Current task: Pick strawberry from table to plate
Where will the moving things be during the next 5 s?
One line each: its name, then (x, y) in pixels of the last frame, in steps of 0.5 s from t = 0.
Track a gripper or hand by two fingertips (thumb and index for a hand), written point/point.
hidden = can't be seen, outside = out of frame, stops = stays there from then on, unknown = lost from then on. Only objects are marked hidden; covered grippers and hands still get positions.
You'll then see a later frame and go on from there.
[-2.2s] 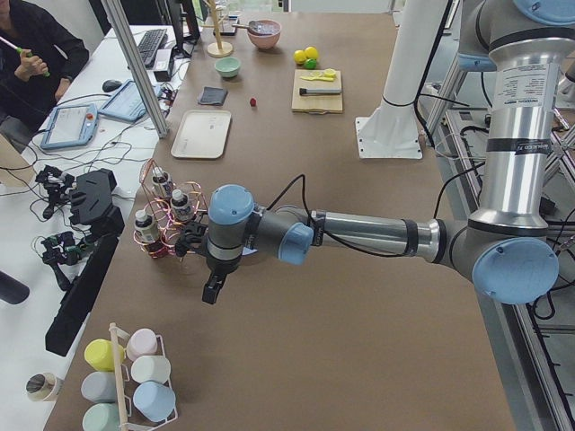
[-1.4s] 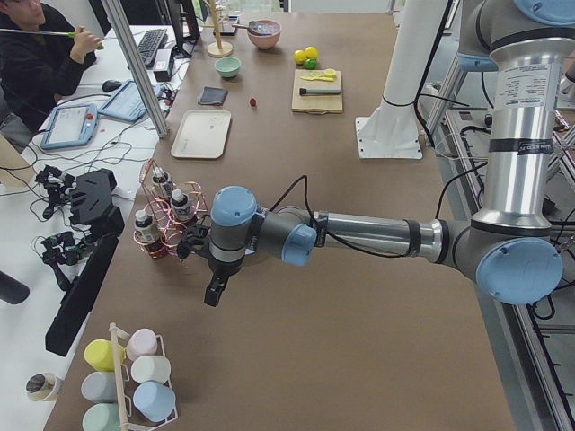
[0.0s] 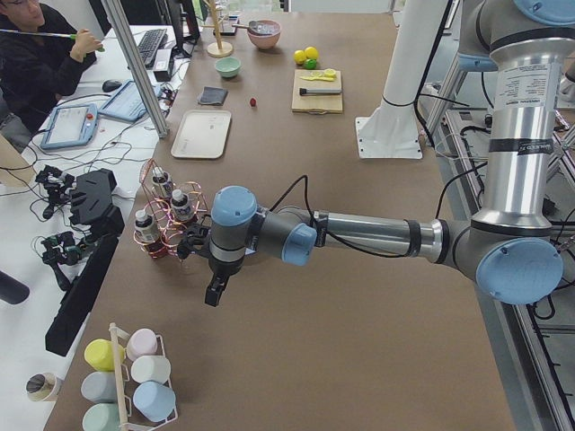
blue plate: (243, 229) (243, 229) (243, 229) (243, 229) (243, 229) (243, 229) (244, 228) (245, 227) (246, 226) (244, 210) (247, 184)
hand on the left: (84, 31)/(94, 37) (86, 35)/(96, 40) (87, 39)/(98, 44) stops
robot's left gripper: (214, 302)/(228, 274) (212, 296)/(227, 268) (213, 299)/(228, 272) (211, 294)/(227, 268) (212, 277)/(226, 251) (229, 255)/(239, 230) (237, 262)/(245, 239) (241, 264)/(248, 243) (243, 257)/(245, 252) (238, 243)/(239, 241) (235, 208)/(236, 207)
robot's right gripper: (284, 10)/(284, 2) (284, 11)/(284, 3) (283, 11)/(284, 3) (283, 10)/(283, 2) (282, 9)/(282, 2) (277, 12)/(277, 5) (270, 20)/(271, 13) (268, 27)/(269, 20) stops

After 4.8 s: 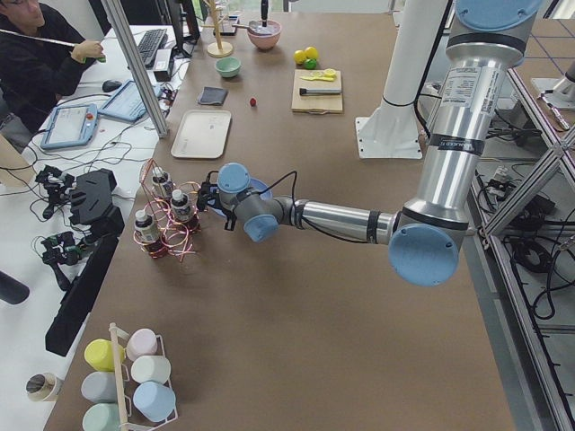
blue plate: (242, 198) (254, 163) (267, 146) (279, 130) (286, 125) (285, 132) stops
hand on the left: (89, 41)/(100, 46) (89, 41)/(100, 46) (89, 41)/(100, 46) (89, 41)/(100, 46) (89, 41)/(100, 46) (89, 41)/(100, 46) (89, 41)/(100, 46) (89, 41)/(100, 45) (89, 41)/(101, 43) (87, 39)/(100, 40) (72, 28)/(88, 33)
robot's left gripper: (233, 223)/(233, 222) (250, 183)/(250, 182) (269, 152)/(269, 151) (289, 139)/(289, 138) (289, 143)/(289, 142) (288, 149)/(288, 146) (286, 154)/(285, 135) (283, 154)/(283, 135) (277, 159)/(277, 141) stops
robot's right gripper: (266, 29)/(267, 22) (262, 33)/(263, 25) (256, 46)/(258, 38) (250, 67)/(253, 60) (250, 78)/(253, 70) (255, 85)/(257, 77) (257, 93)/(259, 84) (253, 101)/(255, 92) (254, 104)/(256, 96) (253, 105)/(254, 97) (252, 105)/(253, 100)

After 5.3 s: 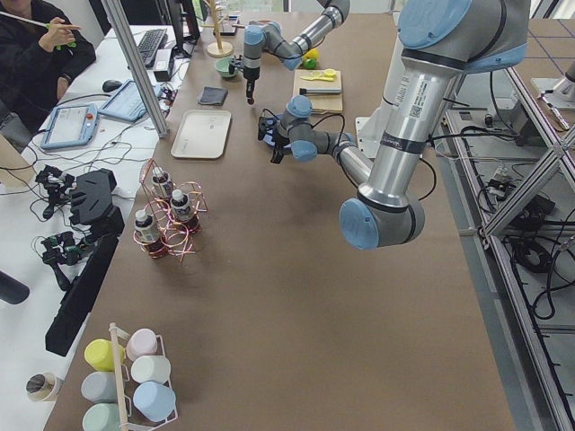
red strawberry: (251, 101) (263, 106) (276, 110) (286, 115) (288, 123) (291, 131) stops
hand on the left: (62, 21)/(79, 28) (73, 25)/(87, 32) (84, 29)/(94, 36) (92, 32)/(100, 39) (91, 33)/(99, 39) (91, 33)/(99, 40) (91, 33)/(99, 40) (92, 33)/(100, 40) (92, 33)/(101, 40) (91, 31)/(101, 40) (89, 30)/(101, 40)
robot's left gripper: (272, 162)/(273, 144) (258, 172)/(261, 152) (242, 194)/(249, 175) (239, 212)/(247, 192) (237, 224)/(247, 203) (236, 227)/(246, 207) (235, 230)/(245, 210) (235, 231)/(245, 210) (234, 245)/(245, 224) (224, 282)/(236, 257) (235, 304)/(243, 274)
robot's right gripper: (250, 104)/(251, 100) (248, 95)/(249, 92) (268, 101)/(268, 97) (288, 118)/(288, 115) (294, 127)/(294, 123) (290, 133)/(290, 130) (284, 131)/(285, 125) (274, 115)/(277, 105) (271, 73)/(272, 62) (274, 34)/(273, 24) (277, 15)/(277, 6)

